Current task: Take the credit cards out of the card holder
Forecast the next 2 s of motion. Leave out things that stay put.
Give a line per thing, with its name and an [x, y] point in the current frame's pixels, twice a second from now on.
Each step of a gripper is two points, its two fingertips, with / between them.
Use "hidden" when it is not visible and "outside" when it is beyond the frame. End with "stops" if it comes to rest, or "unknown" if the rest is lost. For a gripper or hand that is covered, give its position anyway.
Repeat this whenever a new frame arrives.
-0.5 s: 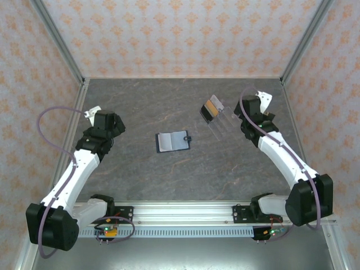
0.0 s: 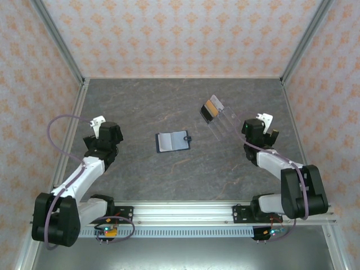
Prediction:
robot's left gripper: [91, 137]/[112, 129] [99, 131]/[120, 126] [100, 129]/[120, 125] [106, 129]/[125, 126] [108, 127]/[127, 125]
robot's right gripper: [253, 123]/[272, 130] [245, 121]/[264, 126] stops

